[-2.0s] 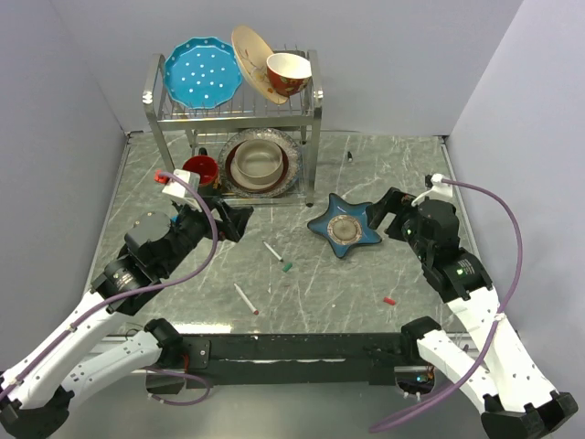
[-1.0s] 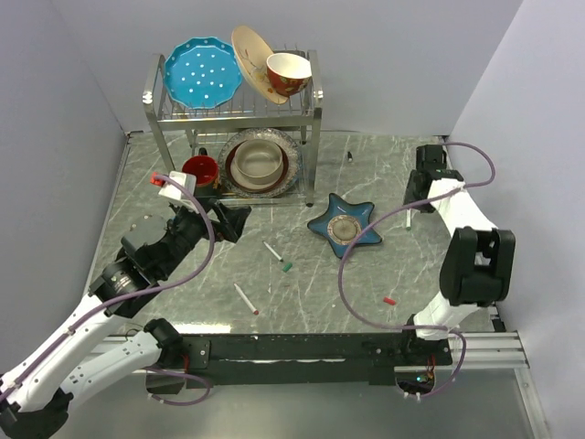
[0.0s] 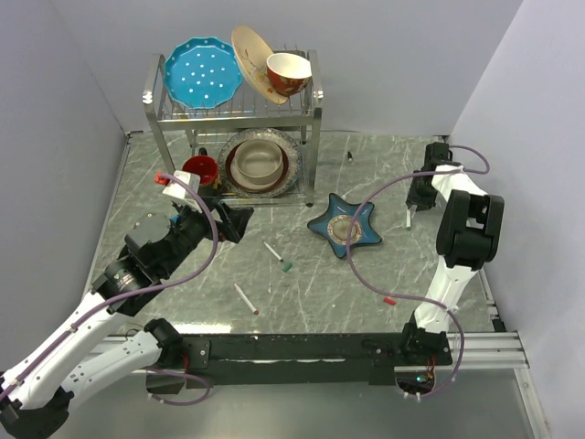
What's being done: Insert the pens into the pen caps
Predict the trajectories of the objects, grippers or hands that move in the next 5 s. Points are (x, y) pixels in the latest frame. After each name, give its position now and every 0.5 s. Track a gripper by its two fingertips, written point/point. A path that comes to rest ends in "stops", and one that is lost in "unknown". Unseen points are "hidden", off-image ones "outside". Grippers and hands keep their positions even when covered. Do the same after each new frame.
white pen with green tip: (409, 214) (409, 213) (398, 214) (373, 218) (341, 230) (314, 239) (313, 239) (313, 241) (314, 238) (316, 236) (332, 232)
robot's left gripper: (220, 199)/(251, 207) (221, 199)/(252, 208) (227, 202)/(257, 211) (262, 226)/(283, 231) (286, 232)/(302, 233) (301, 214)/(315, 215) (307, 218)/(315, 218) (314, 222)/(315, 222) (316, 218)/(316, 218) (310, 215)/(319, 216) (277, 222)/(296, 224)
robot's right gripper: (410, 208)/(417, 210) (407, 212)/(412, 213) (398, 216)/(398, 216) (378, 215)/(378, 215) (329, 233)/(329, 233) (313, 232)/(313, 232) (312, 231)/(312, 231) (308, 237)/(314, 236) (309, 247)/(312, 246) (308, 246)/(308, 246) (326, 244)/(328, 244)

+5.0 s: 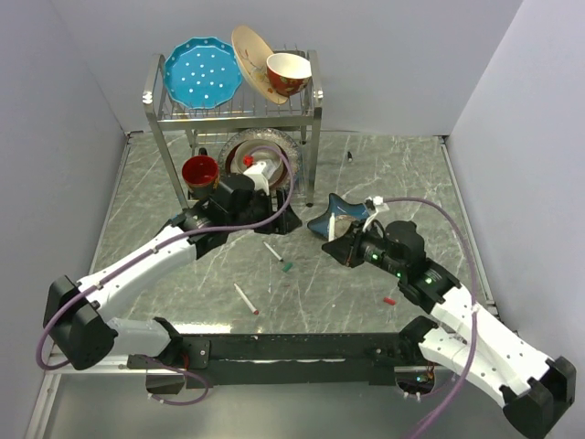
white pen with green tip: (331, 232) (340, 232) (346, 231) (347, 232) (349, 232) (349, 232) (349, 232) (353, 234) (361, 235) (371, 237) (376, 236)
robot's left gripper: (279, 221)/(300, 223) (284, 248)/(284, 248) (297, 263)/(297, 263) (293, 254)/(293, 254) (287, 257)/(287, 257) (289, 263)/(289, 263) (293, 269)/(293, 269) (263, 254)/(279, 241) (272, 263)/(284, 249) (281, 271)/(289, 260) (281, 275)/(289, 265)
robot's right gripper: (324, 245)/(325, 245) (334, 245)/(336, 244) (338, 244)/(340, 244) (338, 244)/(340, 244) (341, 245)/(343, 245) (341, 246)/(343, 245) (341, 246)/(343, 245) (343, 246)/(345, 246) (350, 248)/(352, 247) (360, 248)/(362, 248) (365, 248)/(368, 247)

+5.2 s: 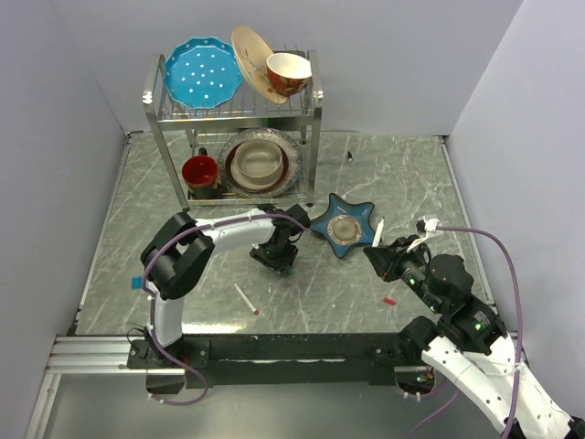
white pen with green tip: (377, 236) (378, 236) (377, 237) (357, 247) (330, 257) (310, 260) (306, 258) (306, 256) (306, 255) (306, 258) (306, 261)
green pen cap: (288, 271) (288, 271) (283, 273) (286, 254) (292, 234) (299, 228) (302, 232) (303, 234) (304, 234) (303, 238) (303, 240)
robot's left gripper: (281, 276)/(288, 266) (283, 274)/(288, 268) (284, 273)/(285, 271) (281, 249)/(282, 248) (292, 229)/(294, 228) (299, 224)/(300, 223) (301, 228)/(303, 228) (303, 234)/(304, 234) (303, 245)/(311, 247) (299, 235)/(309, 243) (304, 238)/(314, 246)
robot's right gripper: (366, 247)/(368, 247) (367, 247)/(370, 246) (368, 248)/(371, 248) (349, 252)/(351, 252) (319, 268)/(320, 267) (301, 279)/(302, 277) (300, 275)/(301, 274) (299, 273)/(300, 272) (300, 271)/(302, 270) (300, 276)/(300, 274) (299, 279)/(300, 277)

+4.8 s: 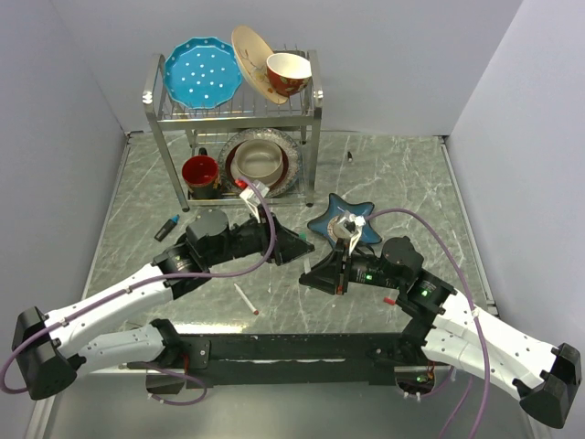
white pen with green tip: (306, 261) (306, 262) (306, 261) (302, 257) (302, 254) (303, 251) (305, 245) (300, 244) (277, 249) (242, 257) (241, 258)
green pen cap: (303, 240) hidden (304, 243) (298, 239) (296, 236) (299, 232) (299, 227) (292, 227) (272, 230) (237, 240) (235, 242)
robot's left gripper: (304, 239)/(313, 246) (306, 235)/(313, 241) (310, 238)/(311, 239) (302, 233)/(303, 233) (301, 230)/(302, 231) (305, 231)/(305, 232) (305, 226)/(306, 227) (295, 216)/(296, 216) (271, 221)/(273, 221) (236, 236)/(238, 235) (231, 238)/(236, 236)
robot's right gripper: (300, 278)/(300, 277) (299, 280)/(300, 278) (300, 280)/(301, 278) (298, 270)/(299, 268) (300, 266)/(301, 264) (300, 266)/(301, 264) (303, 258)/(304, 256) (304, 249)/(305, 246) (318, 257)/(329, 237) (320, 251)/(336, 235) (327, 237)/(350, 231)

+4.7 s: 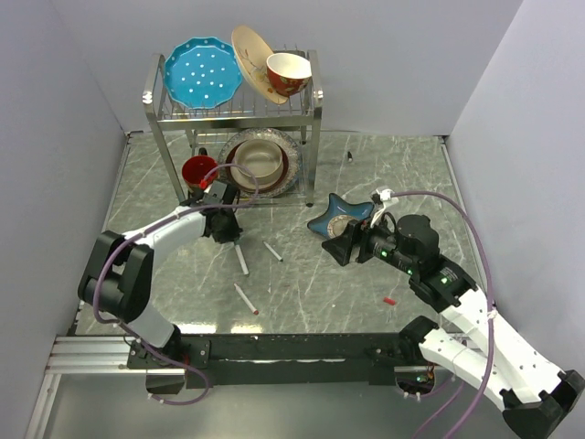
white pen with red tip: (246, 299) (246, 299) (246, 299) (246, 299) (248, 297) (263, 281) (284, 267) (289, 271) (291, 269) (292, 267) (288, 258)
robot's left gripper: (233, 239)/(236, 238) (228, 238)/(235, 235) (225, 261)/(232, 255) (236, 298)/(246, 292) (243, 300)/(245, 299) (257, 288)/(257, 288) (284, 267)/(284, 267) (292, 269)/(292, 269) (286, 270)/(294, 271) (294, 270)/(299, 272) (295, 272)/(296, 273)
robot's right gripper: (323, 242)/(344, 233) (330, 234)/(353, 229) (330, 234)/(352, 230) (329, 235)/(350, 231) (330, 234)/(351, 230) (323, 246)/(340, 244) (298, 250)/(312, 250) (288, 255)/(297, 254) (284, 253)/(284, 253) (288, 245)/(288, 245) (295, 242)/(305, 243)

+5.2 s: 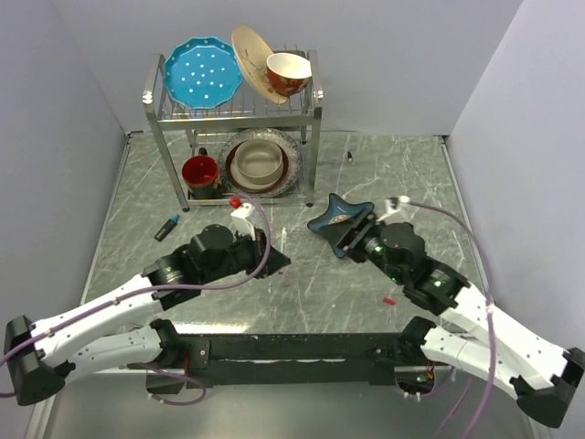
white pen with red tip: (282, 251) (270, 240) (261, 240) (260, 241) (261, 241) (260, 241) (260, 241) (260, 241) (270, 247) (290, 261) (305, 272)
red pen cap: (389, 300) (389, 300) (389, 300) (389, 300) (387, 299) (388, 300) (387, 295) (381, 280) (373, 269) (359, 255) (348, 244)
robot's left gripper: (286, 259)/(288, 259) (270, 242)/(272, 243) (261, 247)/(263, 248) (262, 248)/(264, 249) (262, 248)/(264, 249) (261, 247)/(264, 248) (260, 247)/(263, 249) (261, 248)/(263, 249) (273, 255)/(275, 256) (295, 280)/(297, 281) (310, 282)/(311, 283)
robot's right gripper: (321, 227)/(332, 236) (392, 253)/(396, 266) (398, 289)/(400, 301) (393, 293)/(396, 304) (394, 294)/(397, 306) (390, 294)/(393, 305) (390, 294)/(391, 298) (387, 275)/(388, 277) (380, 268)/(382, 270) (367, 252)/(368, 253) (344, 236)/(345, 237)

